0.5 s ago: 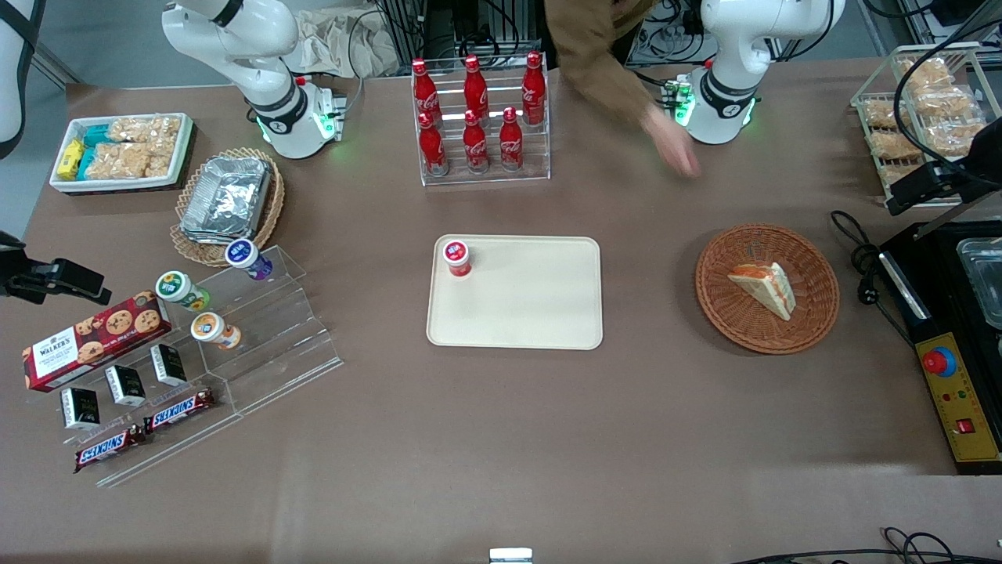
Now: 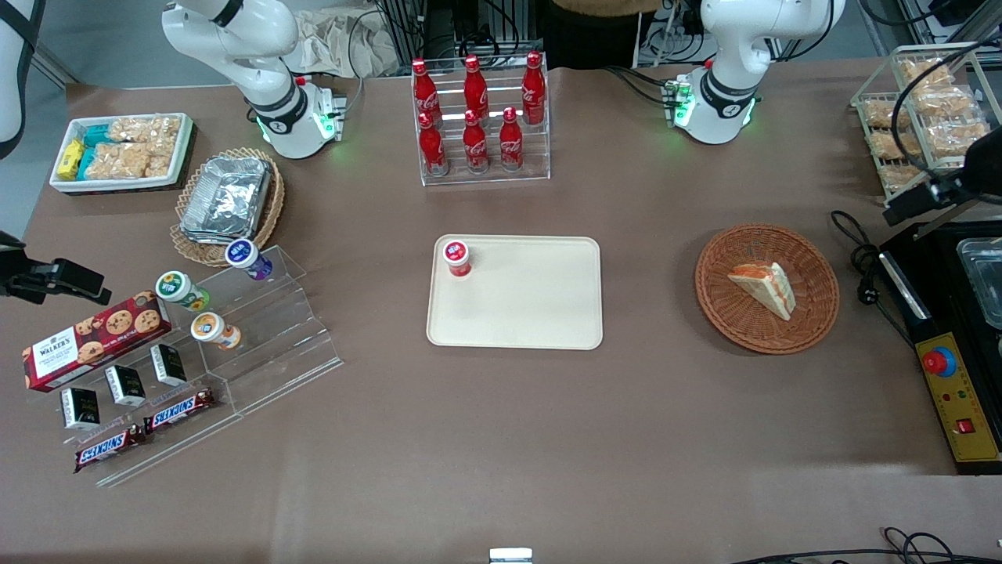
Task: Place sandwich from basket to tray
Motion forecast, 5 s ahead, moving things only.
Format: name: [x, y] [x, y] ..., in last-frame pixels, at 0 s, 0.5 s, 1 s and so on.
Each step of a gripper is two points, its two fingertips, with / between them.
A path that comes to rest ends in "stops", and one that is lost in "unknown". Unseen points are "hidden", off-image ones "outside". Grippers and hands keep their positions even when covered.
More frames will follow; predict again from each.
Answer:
triangular sandwich: [766, 288] [766, 288] [766, 288] [766, 288] [766, 288] [766, 288] [780, 291] [792, 264] [716, 257] [640, 282] [589, 300]
gripper: [887, 221]/[945, 201] [842, 262]/[877, 224] [785, 284]/[809, 247] [770, 289]/[791, 256] [764, 298]/[782, 266] [763, 294]/[771, 280] [779, 288]/[784, 282] [796, 257]/[805, 252] [709, 236]/[721, 232] [613, 260]/[623, 258] [575, 287]/[584, 286]

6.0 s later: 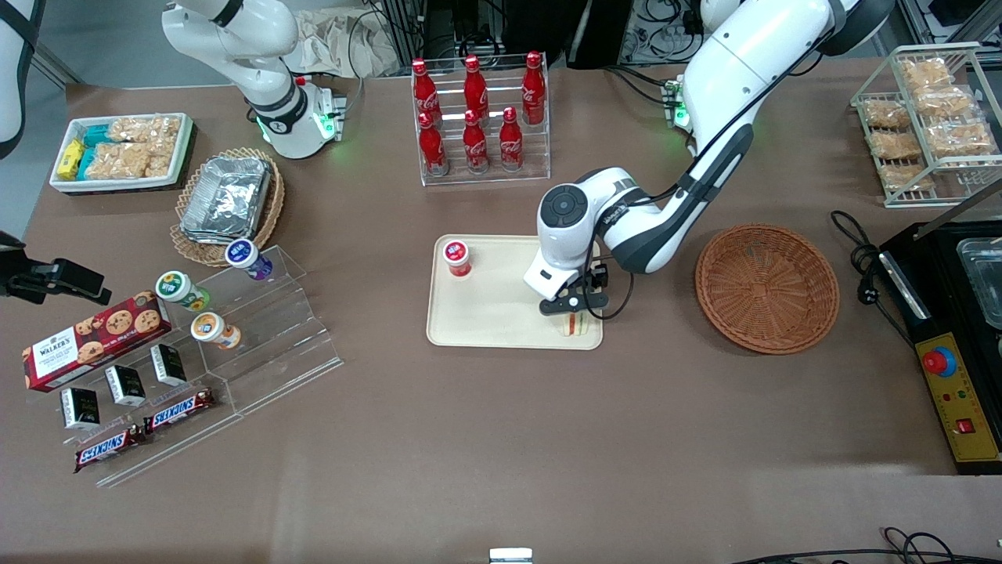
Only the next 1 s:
gripper: [555, 296]/[589, 292] [569, 302]/[615, 285] [695, 255]/[745, 226]

